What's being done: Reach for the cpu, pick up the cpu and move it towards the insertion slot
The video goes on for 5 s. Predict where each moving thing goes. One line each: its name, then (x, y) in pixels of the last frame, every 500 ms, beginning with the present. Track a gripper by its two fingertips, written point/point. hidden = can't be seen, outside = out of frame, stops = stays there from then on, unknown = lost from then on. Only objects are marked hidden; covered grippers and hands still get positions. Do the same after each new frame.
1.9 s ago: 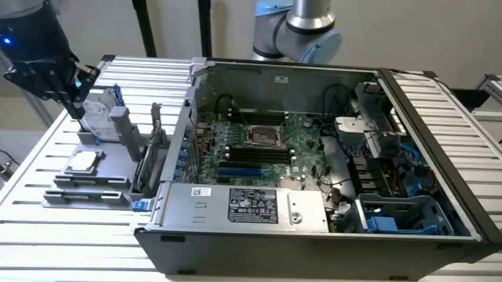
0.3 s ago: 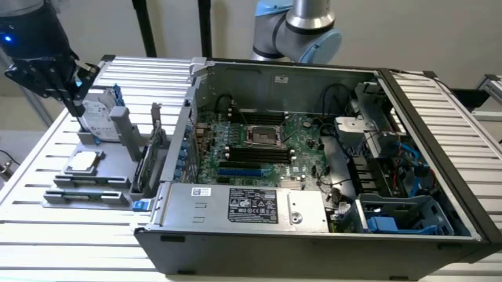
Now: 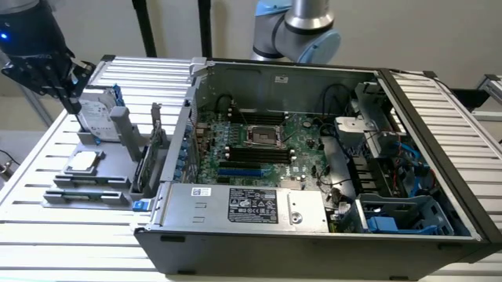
gripper: (77, 112)/(77, 112) (67, 109)/(67, 109) (60, 105)/(60, 105) (59, 105)/(59, 105) (59, 105)/(59, 105) (59, 105)/(59, 105) (64, 105)/(54, 105) (70, 105)/(46, 104) (73, 105)/(42, 104) (75, 108)/(43, 108) (75, 112)/(44, 111)

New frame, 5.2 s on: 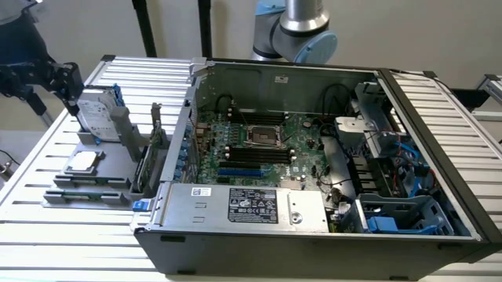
gripper: (75, 113)/(44, 113) (75, 117)/(44, 117) (75, 122)/(45, 121) (75, 128)/(45, 128) (77, 134)/(47, 133) (81, 137)/(51, 137) (83, 140)/(54, 140) (85, 143)/(56, 143) (86, 146)/(58, 146) (88, 150)/(60, 149) (91, 153)/(63, 152)

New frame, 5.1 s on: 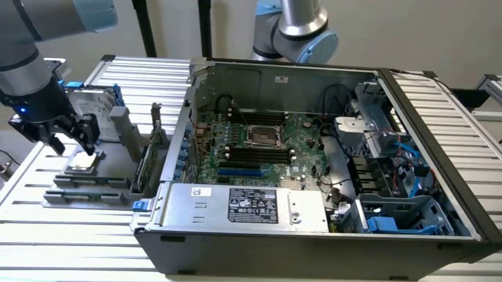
gripper: (91, 153)/(63, 153) (93, 156)/(66, 156) (95, 159)/(68, 158) stops

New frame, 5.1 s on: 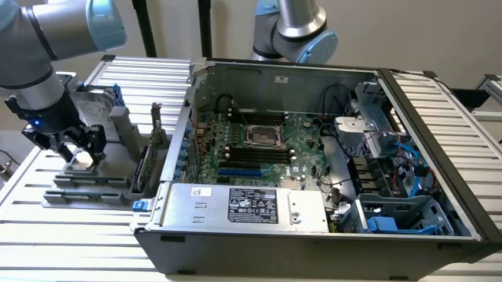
silver square CPU: (82, 161) (82, 161) (82, 161) (82, 161) (82, 161) (82, 160) (82, 159) (78, 153) (74, 147) (70, 142) (67, 136)
gripper: (98, 161)/(71, 160) (98, 161)/(71, 161) (96, 162)/(74, 161) (96, 162)/(74, 161) (96, 162)/(74, 161) (96, 162)/(74, 161) (95, 161)/(74, 160) (93, 158)/(72, 158) (90, 153)/(68, 153) (86, 146)/(63, 146) (82, 139)/(58, 138)

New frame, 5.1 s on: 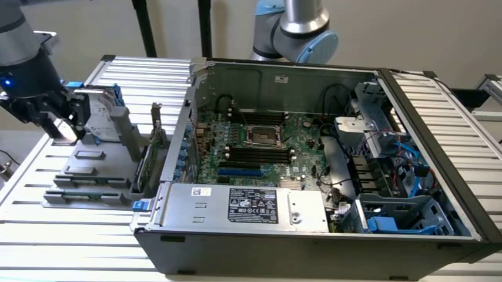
silver square CPU: (66, 135) (70, 126) (75, 118) (79, 110) (86, 102) (96, 96) (108, 93) (121, 91) (133, 89) (147, 88) (161, 88)
gripper: (81, 137)/(57, 136) (80, 129)/(56, 128) (86, 121)/(60, 120) (93, 111)/(67, 110) (102, 102)/(75, 101) (112, 97)/(85, 96) (124, 93)/(97, 92) (137, 91)/(109, 89) (150, 90)/(122, 88) (163, 89)/(136, 87) (177, 89)/(149, 88)

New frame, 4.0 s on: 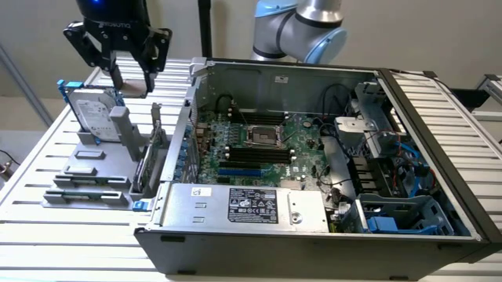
silver square CPU: (133, 89) (147, 88) (161, 88) (175, 88) (190, 89) (204, 89) (218, 90) (231, 91) (244, 92) (256, 92) (264, 88)
gripper: (150, 90)/(122, 88) (163, 89)/(136, 87) (177, 89)/(149, 88) (191, 90)/(164, 88) (204, 90)/(177, 88) (218, 91)/(191, 89) (231, 92)/(205, 91) (244, 94)/(218, 92) (257, 95)/(232, 93) (268, 93)/(243, 92) (276, 90)/(252, 89)

